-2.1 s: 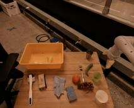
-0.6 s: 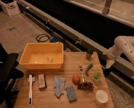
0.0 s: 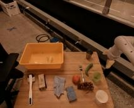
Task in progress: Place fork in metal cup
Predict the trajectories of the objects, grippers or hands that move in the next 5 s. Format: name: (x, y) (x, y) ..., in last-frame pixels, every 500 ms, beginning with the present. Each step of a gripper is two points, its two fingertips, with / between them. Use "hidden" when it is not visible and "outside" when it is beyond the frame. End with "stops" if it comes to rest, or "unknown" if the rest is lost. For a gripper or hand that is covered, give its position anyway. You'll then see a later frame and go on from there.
robot's right gripper: (106, 68)/(103, 55) (103, 68)/(98, 56) (92, 69)/(83, 58) (87, 69)/(78, 59) (85, 69)/(75, 59) (86, 68)/(75, 60) (89, 66)/(77, 60) (88, 66)/(76, 60) (87, 64)/(75, 60) (86, 66)/(74, 62) (84, 66)/(73, 63)

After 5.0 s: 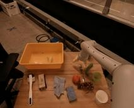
metal fork: (82, 73) (82, 73) (82, 73) (80, 73) (77, 72) (77, 69) (80, 61) (86, 55) (94, 48) (99, 45) (101, 47)
red apple: (76, 79) (76, 79) (76, 79) (74, 79) (68, 75) (69, 72) (71, 73) (70, 74) stops
robot's right gripper: (84, 66)/(73, 63) (84, 67)/(73, 64) (81, 68)/(75, 67) (79, 67)/(78, 67) (79, 67)/(78, 67) (80, 67)/(79, 67) (84, 58)/(83, 58) (91, 54)/(90, 54) (97, 49)/(96, 49) (98, 46)/(98, 46) (100, 48)/(100, 47)

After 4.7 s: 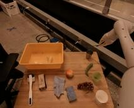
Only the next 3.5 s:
metal fork: (100, 45) (102, 48) (102, 49) (100, 51) (97, 52) (95, 52) stops
robot's right gripper: (100, 46)/(99, 46) (102, 50)/(102, 49) (103, 51)/(102, 50) (103, 52)/(102, 52) (100, 53)/(99, 52) (98, 52)/(97, 52) (99, 56)/(93, 49) (100, 57)/(93, 49)

